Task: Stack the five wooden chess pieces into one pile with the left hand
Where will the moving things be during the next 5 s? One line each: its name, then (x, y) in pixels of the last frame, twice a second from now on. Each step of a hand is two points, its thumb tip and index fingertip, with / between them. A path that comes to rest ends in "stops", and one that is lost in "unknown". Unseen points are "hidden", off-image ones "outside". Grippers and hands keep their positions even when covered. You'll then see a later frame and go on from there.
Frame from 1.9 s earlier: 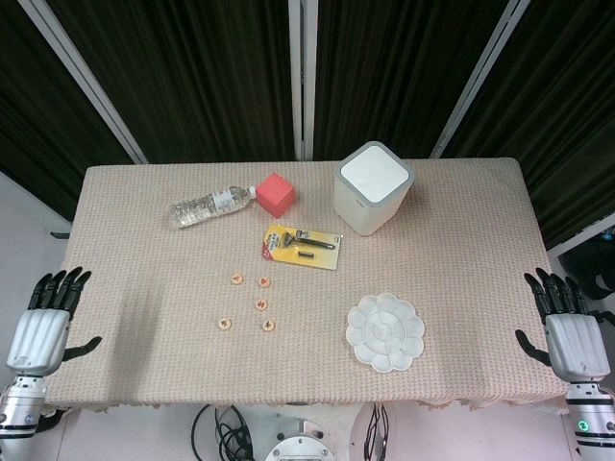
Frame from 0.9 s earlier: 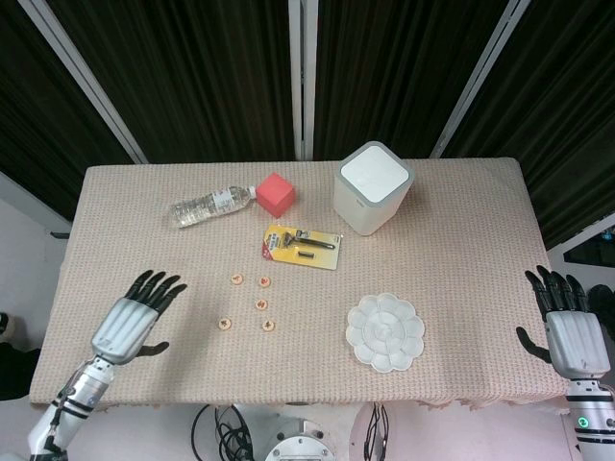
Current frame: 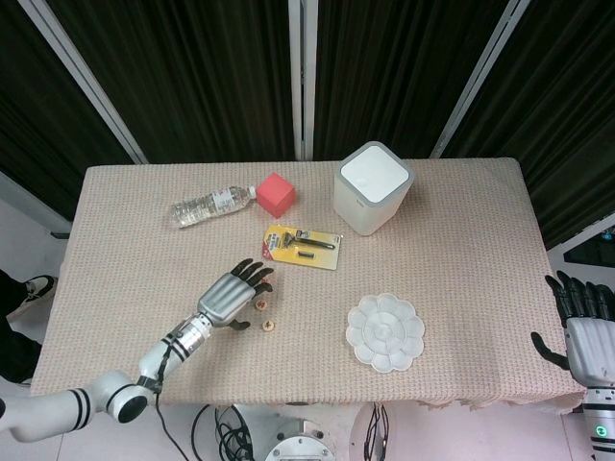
round wooden chess piece, red character: (261, 304) (261, 304) (261, 304) (260, 303) (253, 294) (242, 281) (238, 281) (237, 279) (237, 279) hidden hidden
left robot hand: (250, 324)/(272, 290) (260, 319)/(274, 299) (262, 312)/(270, 299) (259, 309)/(266, 298) (251, 300)/(258, 289) (240, 288)/(246, 277) (237, 287)/(242, 276) (237, 285)/(244, 272) (241, 287)/(252, 269) (255, 292)/(268, 273) (258, 291)/(270, 275)

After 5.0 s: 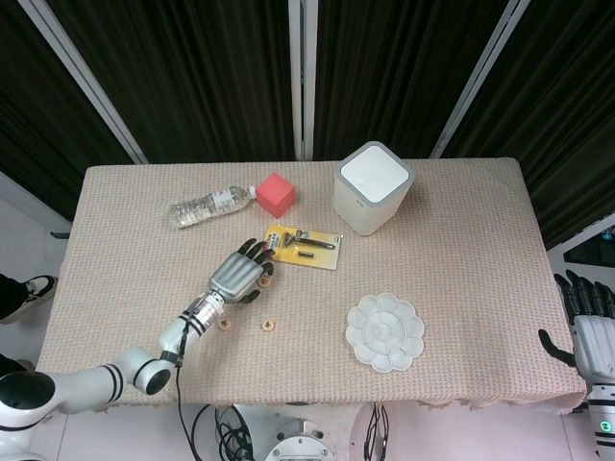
round wooden chess piece, red character: (264, 281) (264, 281) (262, 284) (260, 285) (248, 277) (240, 277) stops
left robot hand: (258, 291)/(270, 275) (260, 290)/(268, 277) (260, 290)/(265, 279) (258, 291)/(264, 280) (246, 283)/(252, 272) (239, 283)/(244, 271) (235, 283)/(239, 272) (235, 283)/(242, 270) (233, 287)/(243, 268) (213, 316)/(223, 294) (213, 332)/(220, 311)

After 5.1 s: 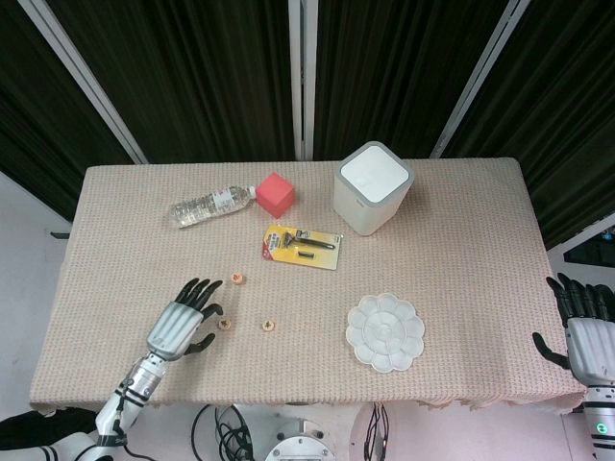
round wooden chess piece, black character: (225, 324) (225, 324) (225, 324) (225, 324) (224, 325) (221, 327) (217, 312) (228, 294) (234, 284) (235, 280) (234, 279)
left robot hand: (214, 334)/(221, 314) (220, 336)/(228, 316) (221, 335)/(229, 314) (221, 334)/(226, 317) (222, 331)/(227, 319) (220, 334)/(223, 322) (215, 319)/(218, 305) (227, 302)/(229, 288) (233, 291)/(235, 278) (234, 287)/(236, 274) (234, 285)/(235, 272)

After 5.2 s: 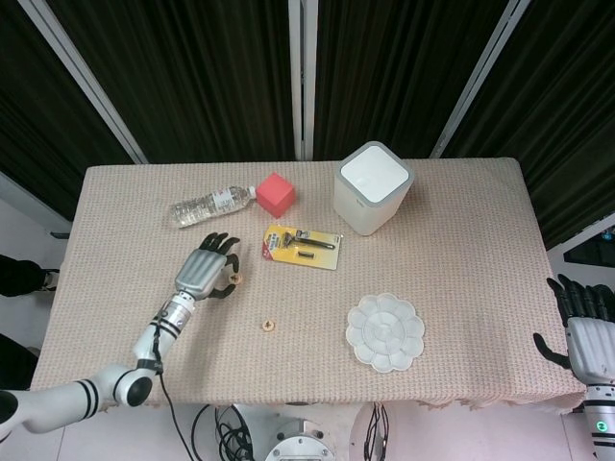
round wooden chess piece, black character: (268, 326) (268, 326) (268, 326) (268, 326) (268, 326) (268, 326) (268, 326) (265, 328) (263, 322) (250, 292) (236, 278)
left robot hand: (234, 284)/(235, 272) (234, 283)/(237, 270) (237, 290)/(243, 275) (250, 314)/(259, 295) (265, 343)/(278, 324) (262, 336)/(273, 319) (264, 335)/(271, 321) (263, 334)/(269, 323) (261, 329)/(267, 317) (248, 300)/(254, 286) (235, 285)/(239, 272)

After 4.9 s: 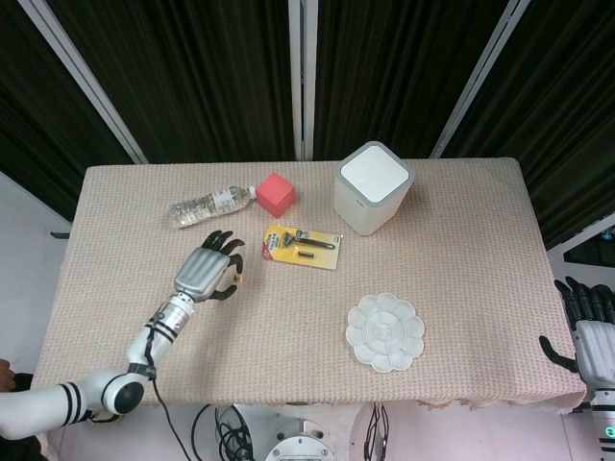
left robot hand: (235, 286)/(239, 273) (235, 284)/(238, 272) (234, 283)/(237, 272) (232, 283)/(236, 271) (232, 284)/(238, 268) (193, 296)/(198, 275) (204, 304)/(210, 288) (210, 301)/(217, 285) (215, 301)/(223, 284) stops

